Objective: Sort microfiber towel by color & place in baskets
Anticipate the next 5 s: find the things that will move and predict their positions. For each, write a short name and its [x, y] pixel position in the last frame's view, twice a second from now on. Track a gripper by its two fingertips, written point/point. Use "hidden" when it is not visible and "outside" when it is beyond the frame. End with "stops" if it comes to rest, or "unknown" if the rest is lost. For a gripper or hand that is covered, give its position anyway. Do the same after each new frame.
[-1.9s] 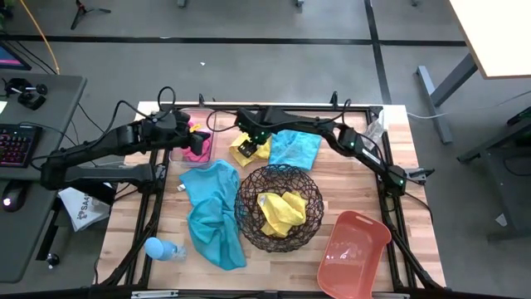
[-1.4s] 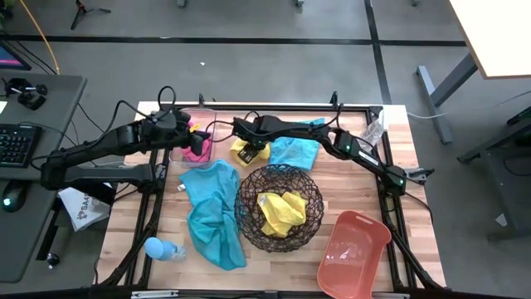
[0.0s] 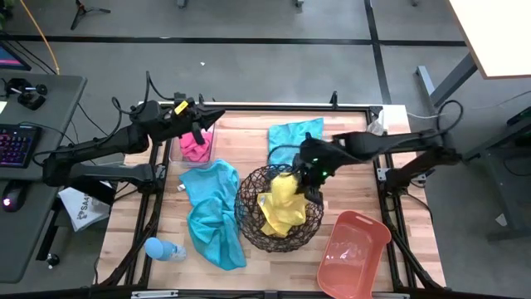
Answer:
yellow microfiber towel: [285, 191] [276, 203] [276, 212] stops
teal microfiber towel: [216, 233] [216, 233] [216, 233] [216, 233] [216, 233] [216, 234] [224, 236] [267, 235] [309, 233] [331, 240] [348, 249]
robot's left gripper: [225, 110]/[225, 110] [224, 109]/[224, 109] [232, 123]/[232, 123] [212, 185]/[211, 190] [223, 203]/[217, 214] [226, 214]/[220, 224] [220, 225]/[220, 226] [213, 192]/[213, 192] [294, 207]/[294, 207] [358, 230]/[358, 230] [361, 257]/[361, 257]
robot's right gripper: [296, 192]/[296, 192] [281, 202]/[281, 197] [287, 194]/[286, 177] [292, 176]/[294, 159] [294, 176]/[296, 160] [295, 177]/[297, 161] [299, 181]/[298, 164] [306, 176]/[303, 160] [326, 134]/[327, 116] [329, 135]/[331, 116] [329, 130]/[334, 112]

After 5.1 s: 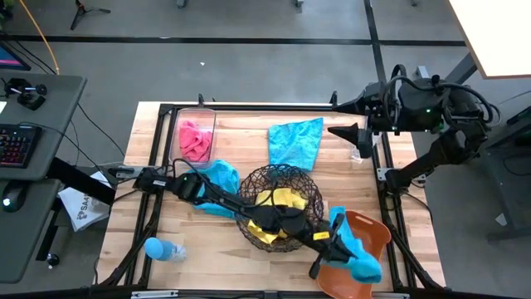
teal microfiber towel: [352, 251] [347, 259] stops
teal microfiber towel: [295, 145] [295, 145] [295, 145] [295, 145] [295, 145] [294, 145] [295, 148] [304, 154] [329, 172] [347, 268] [350, 264]
robot's left gripper: [358, 265]/[358, 265] [356, 265]/[353, 272] [338, 242]/[332, 255] [305, 207]/[301, 219] [253, 185]/[254, 195] [238, 174]/[239, 183] [240, 171]/[239, 180] [233, 154]/[231, 164] [228, 138]/[228, 148] stops
robot's right gripper: [329, 128]/[334, 110] [328, 124]/[334, 107] [328, 124]/[334, 107] [330, 130]/[338, 114] [323, 144]/[337, 133] [296, 143]/[310, 141] [295, 154]/[308, 151] [310, 152]/[310, 152] [332, 168]/[332, 168] [363, 269]/[363, 268] [358, 249]/[359, 249]

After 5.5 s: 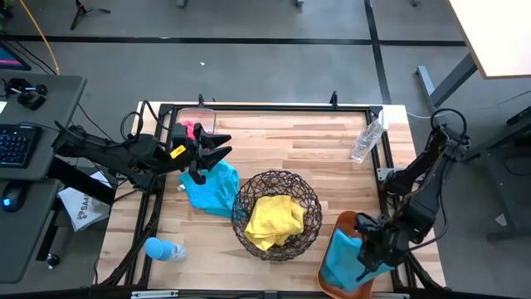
teal microfiber towel: [212, 188] [212, 188] [212, 188] [212, 188] [212, 188] [212, 189] [222, 180] [255, 180] [338, 237] [368, 255] [354, 269]
robot's left gripper: [230, 137]/[231, 147] [232, 140]/[233, 151] [212, 172]/[216, 179] [217, 194]/[218, 203] [221, 187]/[221, 198] [223, 187]/[222, 199] [214, 192]/[214, 193] [241, 169]/[241, 169] [337, 232]/[337, 232] [359, 251]/[358, 254] [347, 248]/[343, 263]
robot's right gripper: [360, 257]/[364, 249] [347, 253]/[352, 238] [321, 214]/[328, 201] [317, 209]/[325, 197] [317, 210]/[325, 198] [317, 210]/[326, 198] [318, 214]/[325, 202] [327, 194]/[332, 182] [342, 161]/[347, 149] [343, 159]/[348, 147] [343, 157]/[349, 145]

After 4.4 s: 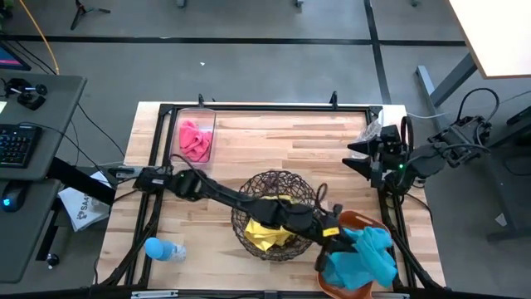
teal microfiber towel: [371, 252] [357, 266] [354, 273] stops
robot's left gripper: [360, 250]/[360, 251] [349, 251]/[347, 265] [301, 196]/[298, 208] [236, 160]/[235, 162] [218, 165]/[218, 165] [212, 159]/[212, 159] [213, 159]/[213, 159] [213, 161]/[213, 161] [213, 170]/[213, 170] [208, 168]/[208, 168] [208, 169]/[208, 169]
robot's right gripper: [343, 160]/[348, 147] [343, 158]/[348, 146] [345, 155]/[350, 144] [340, 157]/[346, 146] [344, 168]/[344, 168] [337, 179]/[337, 179] [336, 169]/[336, 169] stops

